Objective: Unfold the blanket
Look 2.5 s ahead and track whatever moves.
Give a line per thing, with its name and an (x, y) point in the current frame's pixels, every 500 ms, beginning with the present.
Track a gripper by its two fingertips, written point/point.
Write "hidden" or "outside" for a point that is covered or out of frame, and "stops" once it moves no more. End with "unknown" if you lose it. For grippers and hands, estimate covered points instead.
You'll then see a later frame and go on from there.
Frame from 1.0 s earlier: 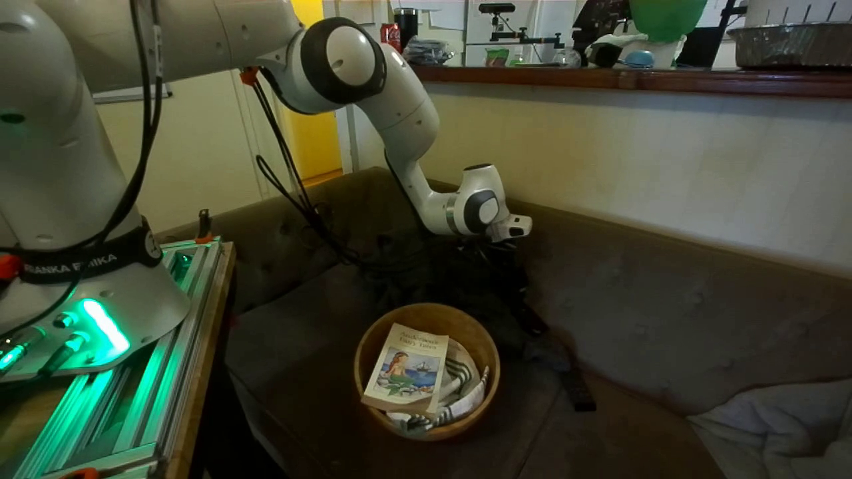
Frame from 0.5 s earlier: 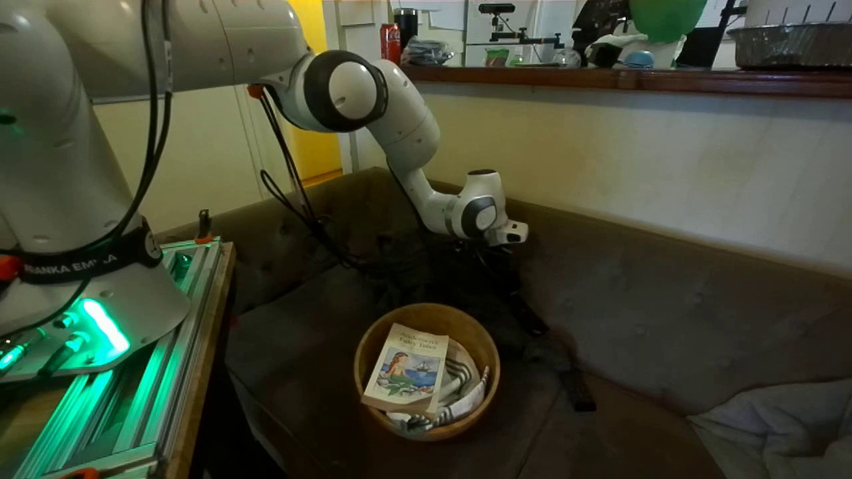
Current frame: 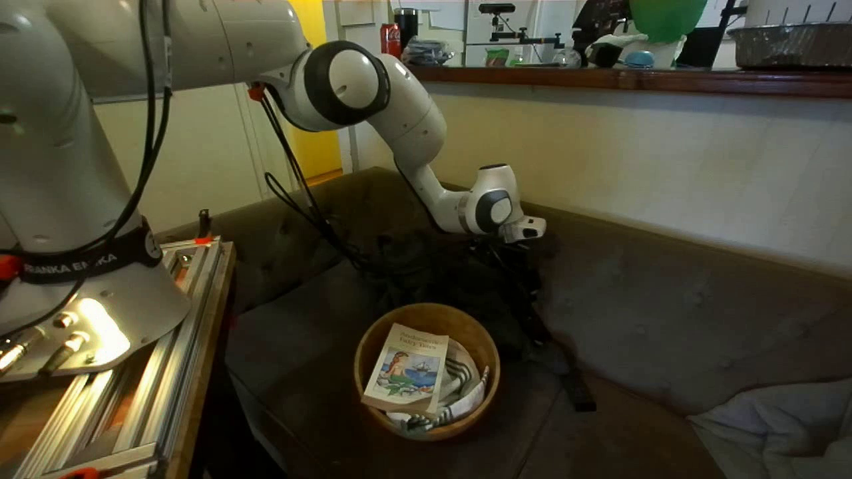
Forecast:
gripper: (533, 299)/(514, 288) (530, 304)/(512, 293) (529, 309)/(516, 298) (532, 328)/(523, 320) (529, 323)/(527, 320) (533, 315)/(527, 309)

